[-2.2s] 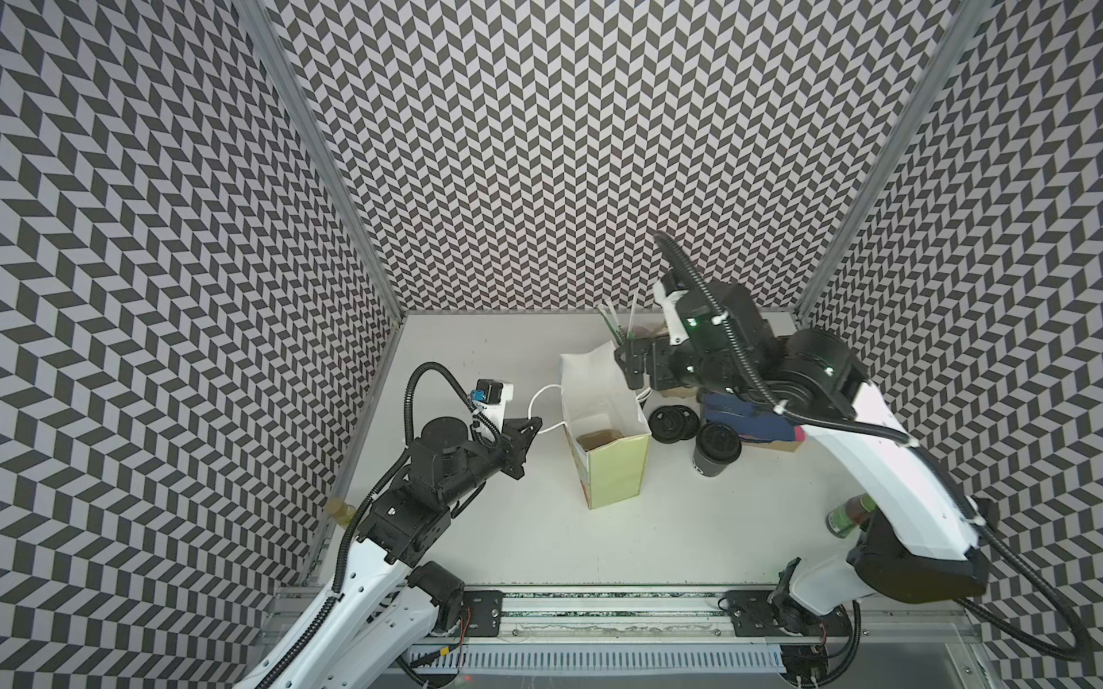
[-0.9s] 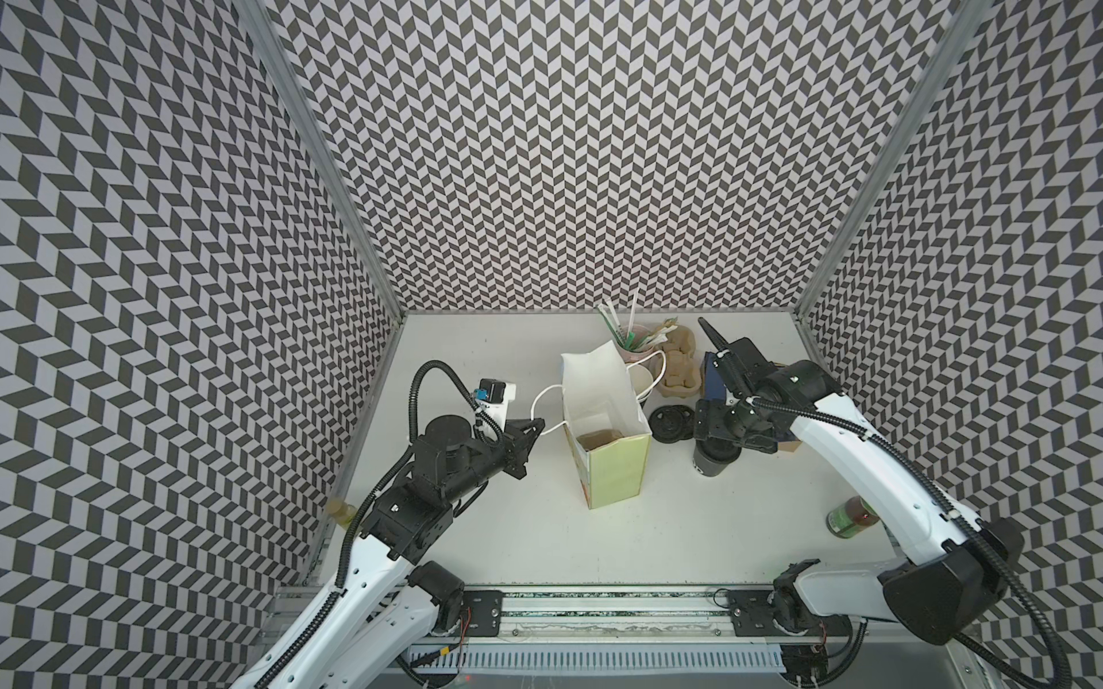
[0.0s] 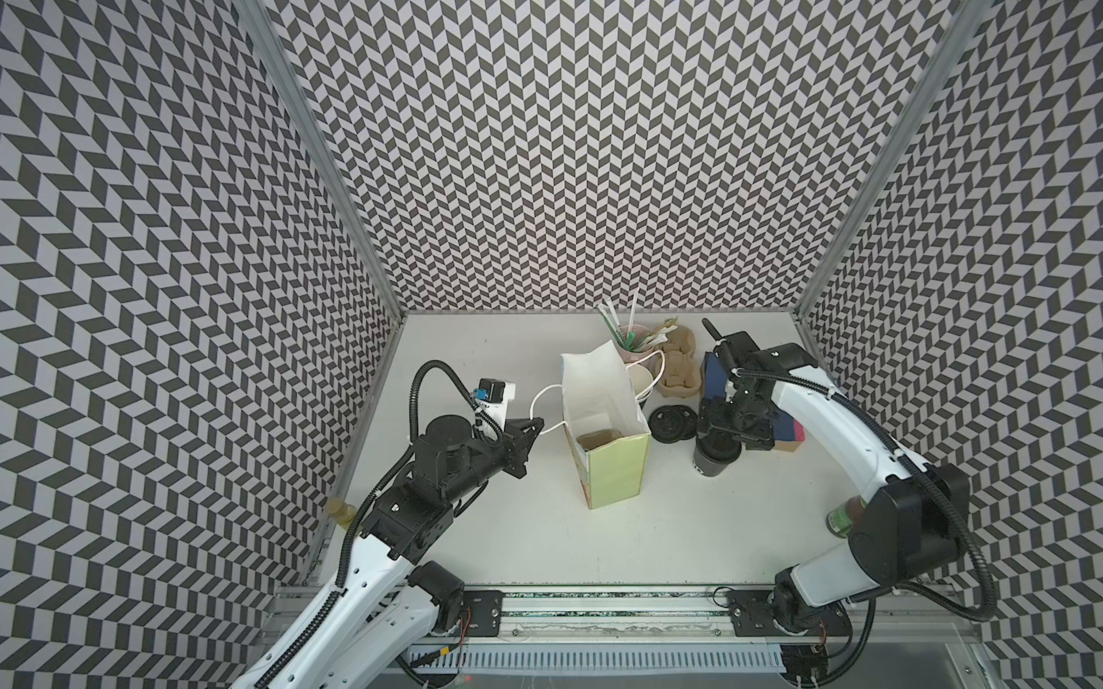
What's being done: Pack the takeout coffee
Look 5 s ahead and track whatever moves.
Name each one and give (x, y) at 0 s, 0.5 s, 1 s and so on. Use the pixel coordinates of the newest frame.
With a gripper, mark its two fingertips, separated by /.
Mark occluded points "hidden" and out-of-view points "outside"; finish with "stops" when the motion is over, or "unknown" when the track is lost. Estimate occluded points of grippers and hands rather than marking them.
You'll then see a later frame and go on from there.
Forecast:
black lidded coffee cup: (715, 451) (715, 451) (715, 451) (715, 451) (715, 451) (715, 452) (712, 458) (703, 461) (692, 440) (688, 398) (655, 387)
right gripper: (698, 429)/(733, 448) (699, 431)/(735, 447) (700, 432)/(738, 446) (698, 432)/(738, 446) (700, 435)/(738, 448) (700, 437)/(738, 449) (696, 442)/(734, 454) (693, 443)/(723, 465) (698, 419)/(712, 459) (704, 376)/(709, 422) (672, 362)/(677, 411)

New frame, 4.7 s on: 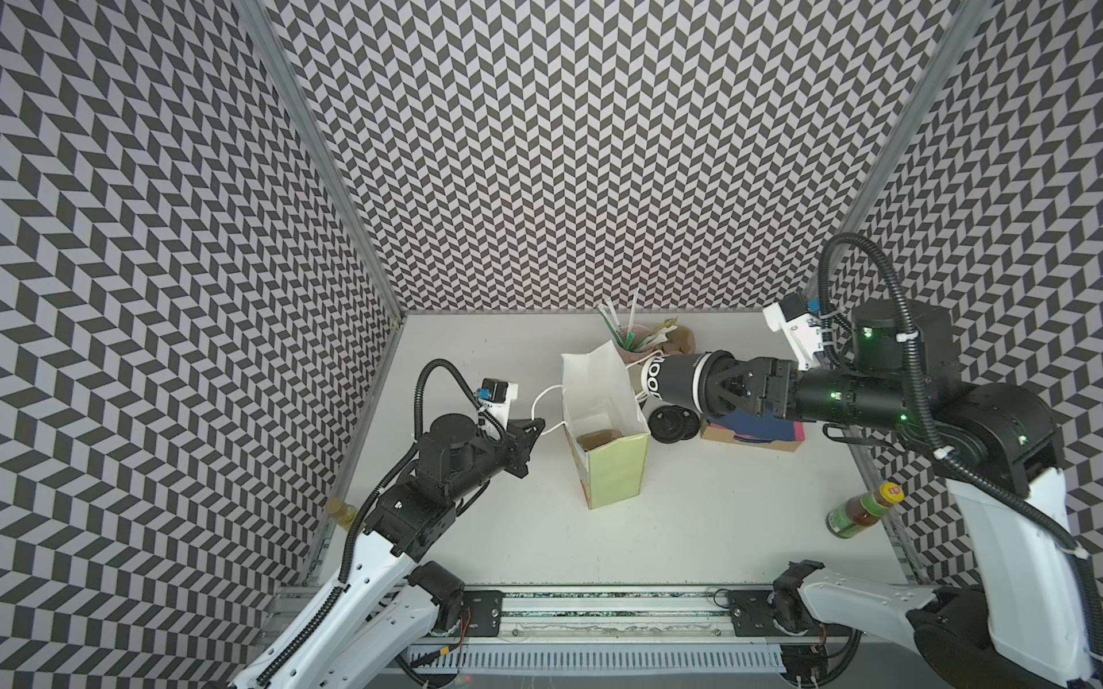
green and white paper bag: (605, 431) (605, 431) (607, 431) (612, 431) (622, 438) stops
black lidded coffee cup: (686, 381) (634, 391) (620, 401) (620, 415) (631, 420) (633, 430) (634, 434) (630, 437) stops
left gripper: (545, 420)/(543, 427) (545, 420)/(543, 427) (546, 420)/(545, 427) (548, 422)/(546, 429) (583, 444)/(581, 451) (595, 451)/(593, 458) (580, 436)/(579, 443) (573, 437)/(571, 444) stops
right gripper: (707, 358)/(708, 407) (650, 365)/(657, 413) (627, 374)/(639, 420) (622, 389)/(638, 434) (631, 397)/(648, 441) (630, 409)/(650, 449) (629, 412)/(651, 453) (622, 417)/(647, 453) (616, 420)/(644, 453) (610, 420)/(641, 453) (607, 422)/(640, 453)

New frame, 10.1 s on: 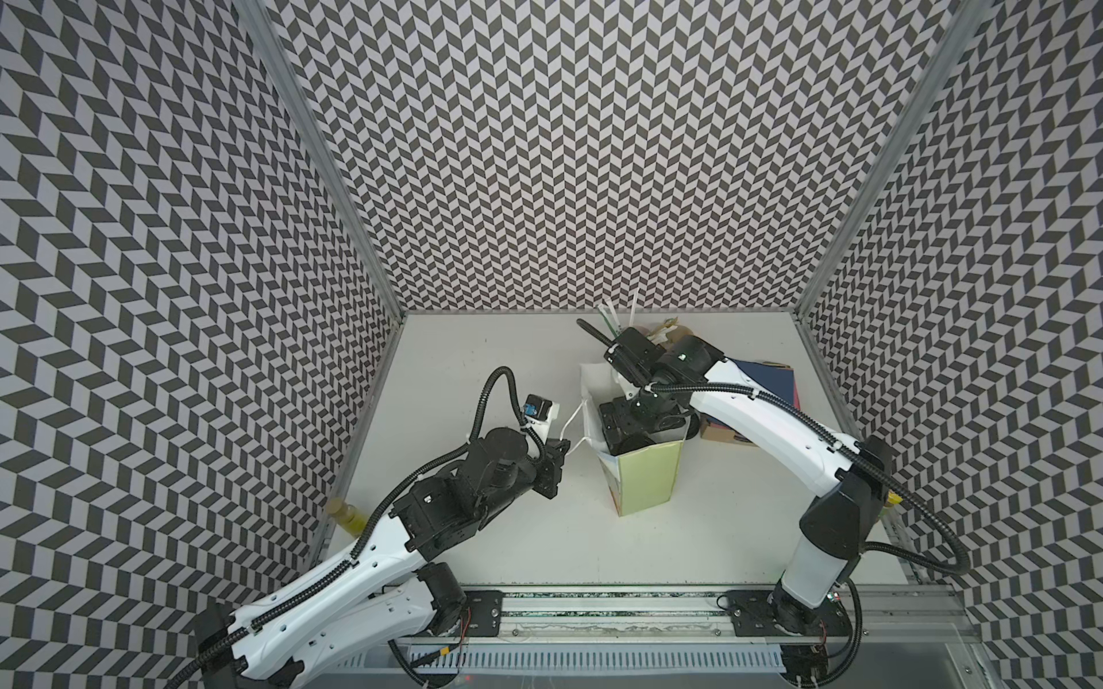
left gripper: (570, 439)/(569, 446) (570, 439)/(569, 446) (562, 439)/(574, 446) (541, 424)/(572, 443) (497, 421)/(544, 438) (480, 421)/(531, 431) stops
right gripper: (601, 413)/(627, 450) (596, 389)/(608, 422) (620, 339)/(639, 369) (708, 296)/(719, 319) (685, 323)/(698, 340) (675, 326)/(688, 344) (670, 325)/(682, 344) (666, 324)/(677, 343) (664, 326)/(674, 343) (664, 329)/(669, 337) (668, 328)/(670, 333)

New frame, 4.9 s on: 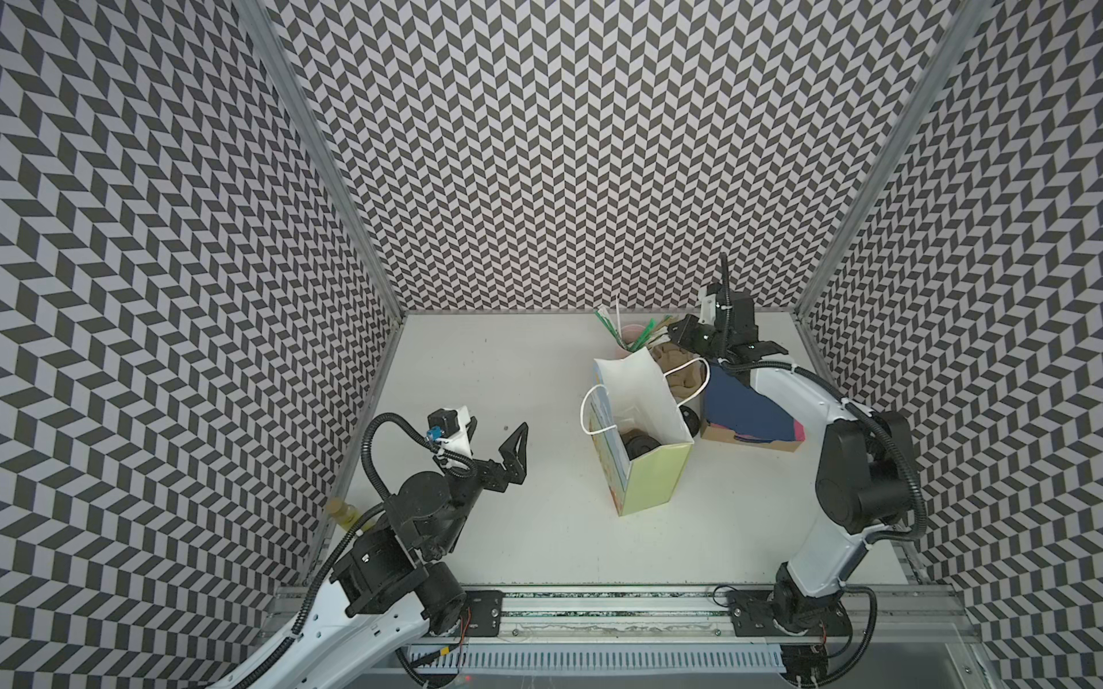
white wrapped straw: (648, 343) (650, 338) (653, 330) (669, 306) (707, 297) (695, 341) (683, 386) (649, 417) (629, 423) (619, 429) (617, 431)
right gripper: (667, 329)/(669, 334) (672, 324)/(674, 329) (679, 316)/(680, 321) (704, 300)/(706, 305) (744, 298)/(745, 305) (736, 340)/(737, 346) (729, 381)/(729, 386) (682, 403)/(683, 410) (648, 411)/(650, 418) (621, 408)/(628, 428) (615, 380)/(624, 414)

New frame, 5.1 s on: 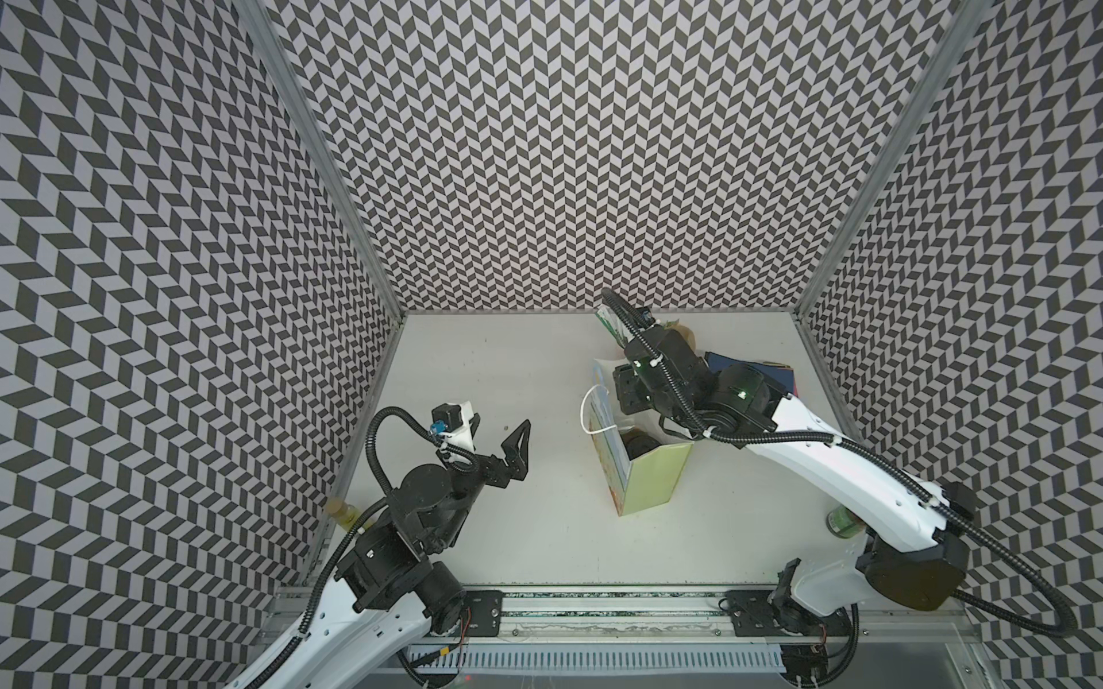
right gripper: (615, 374)/(624, 410) (665, 368)/(676, 398) (714, 362)/(729, 387) (725, 376)/(749, 400) (722, 385)/(753, 411) (722, 392)/(750, 414) (727, 398)/(743, 410) (727, 388)/(736, 397) (719, 388)/(733, 403) (704, 398)/(721, 414) (695, 405)/(712, 420)

